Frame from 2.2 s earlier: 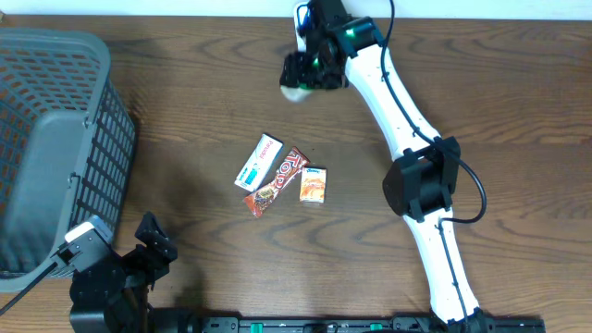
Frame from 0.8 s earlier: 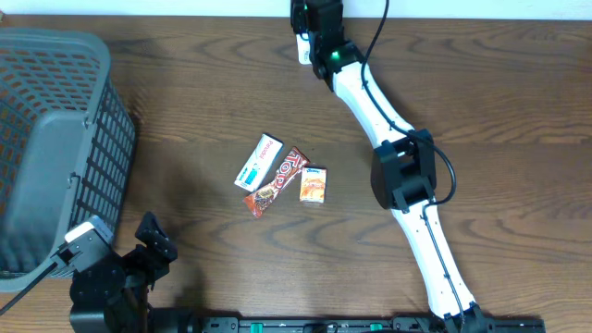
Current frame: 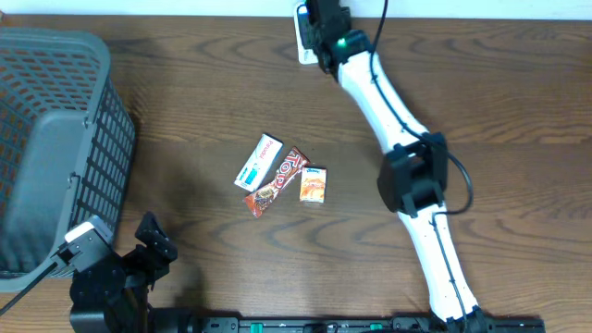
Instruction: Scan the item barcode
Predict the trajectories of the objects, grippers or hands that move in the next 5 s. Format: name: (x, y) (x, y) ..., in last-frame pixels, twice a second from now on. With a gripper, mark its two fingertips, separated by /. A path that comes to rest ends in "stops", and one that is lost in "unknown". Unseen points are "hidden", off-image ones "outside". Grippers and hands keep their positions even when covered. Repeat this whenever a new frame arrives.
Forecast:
white bottle with green lid: hidden (420, 56) (533, 100) (573, 151) (578, 169) hidden (578, 169) stops
robot's right gripper: (311, 20)/(338, 16) (415, 49)/(446, 52) (548, 87)/(575, 103) (570, 153)/(590, 172) (584, 135)/outside (536, 17)/(568, 50) (330, 118)/(363, 96) (313, 189)/(333, 158) (305, 204)/(319, 170) (309, 202)/(321, 174) (327, 185)/(340, 147)

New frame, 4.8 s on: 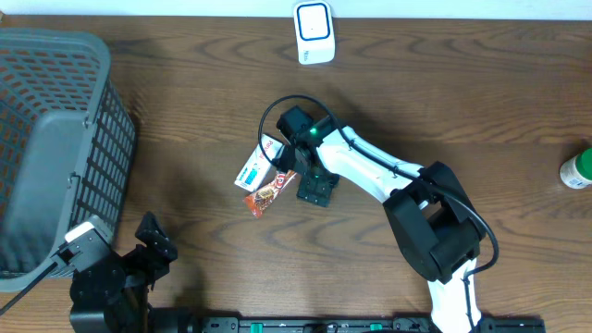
small orange tissue pack: hidden hidden hidden hidden hidden (327, 169) (333, 161) (336, 157) stops
robot's right gripper: (317, 200)/(330, 164) (320, 187)/(331, 154) (280, 186)/(280, 186) (291, 191)/(291, 191) (298, 189)/(298, 189) (321, 178)/(321, 178) (340, 177)/(340, 177) (300, 167)/(339, 148) (302, 146)/(345, 147) (311, 150)/(353, 152) (320, 158)/(358, 159)

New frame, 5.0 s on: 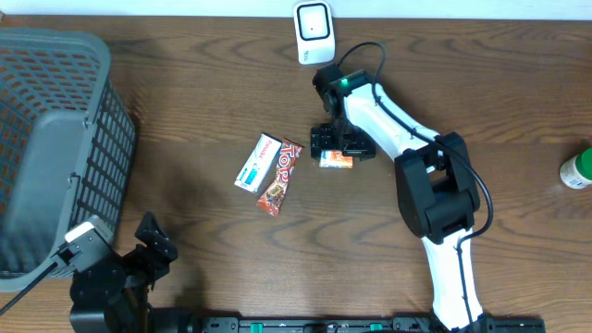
small orange tissue pack: (336, 157) (342, 162) (340, 167) (344, 167) (339, 155) (332, 100) hidden (316, 7) (313, 12) hidden (497, 117)
robot's right gripper: (321, 158)/(358, 159) (328, 160)/(355, 160) (323, 168)/(350, 170) (326, 167)/(353, 174) (324, 157)/(348, 163) (314, 92)/(339, 95) (317, 31)/(343, 33) (306, 2)/(330, 2) (307, 16)/(331, 15) (322, 41)/(345, 39) (448, 84)/(480, 87)

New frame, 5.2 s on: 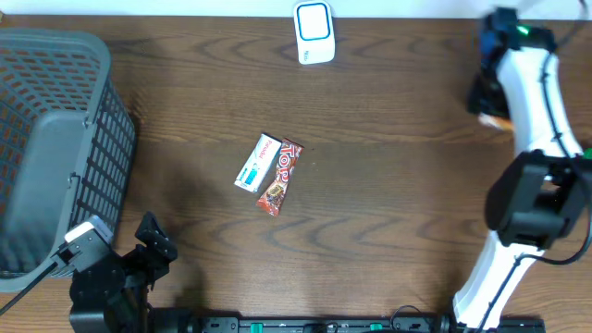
small orange tissue pack: (497, 117) (536, 178) (537, 182) stops
red candy bar: (280, 178) (280, 178) (280, 178) (280, 178) (280, 178) (280, 178) (280, 178) (286, 176) (284, 159) (291, 154) (304, 163)
robot's right gripper: (491, 115)/(520, 122) (527, 143)/(567, 171) (450, 68)/(488, 93) (287, 154)/(329, 153) (263, 224)/(303, 203) (260, 218)/(294, 192) (254, 209)/(286, 182) (276, 196)/(276, 196) (274, 193)/(274, 193) (311, 156)/(311, 156) (303, 159)/(303, 159)

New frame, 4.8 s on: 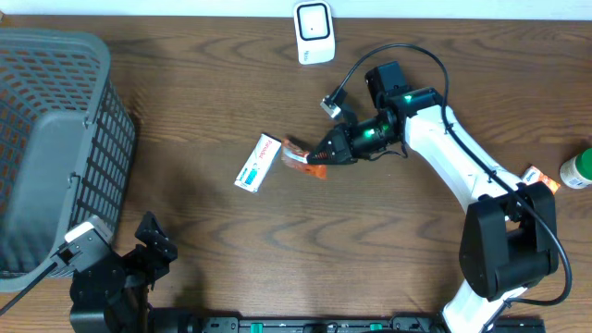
red candy bar: (303, 159) (305, 170) (307, 181) (311, 183) (313, 183) (313, 184) (319, 186) (313, 169) (320, 202) stops
robot's right gripper: (308, 160)/(308, 160) (304, 169)/(304, 169) (323, 191)/(325, 191) (338, 176)/(369, 171) (321, 185)/(342, 171) (318, 193)/(324, 189) (329, 194)/(329, 194) (319, 167)/(319, 167) (313, 179)/(323, 166) (310, 202)/(340, 172) (313, 217)/(342, 191)

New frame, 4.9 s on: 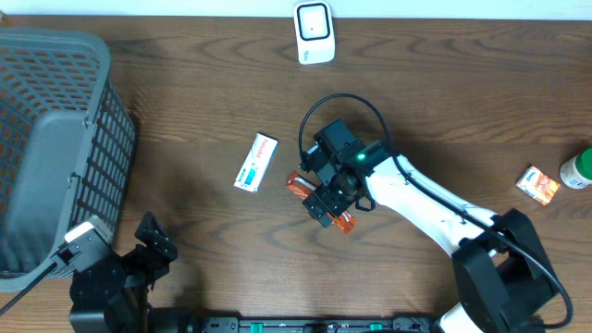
red candy bar: (320, 202) (321, 202) (319, 197) (313, 183) (312, 179) stops
robot's right gripper: (313, 215)/(342, 187) (327, 216)/(335, 209) (338, 197)/(338, 197) (323, 180)/(325, 178) (310, 171)/(311, 170) (301, 161)/(301, 161) (300, 192)/(300, 192) (291, 195)/(307, 184) (336, 166)/(363, 172) (333, 184)/(357, 197) (324, 176)/(341, 193)

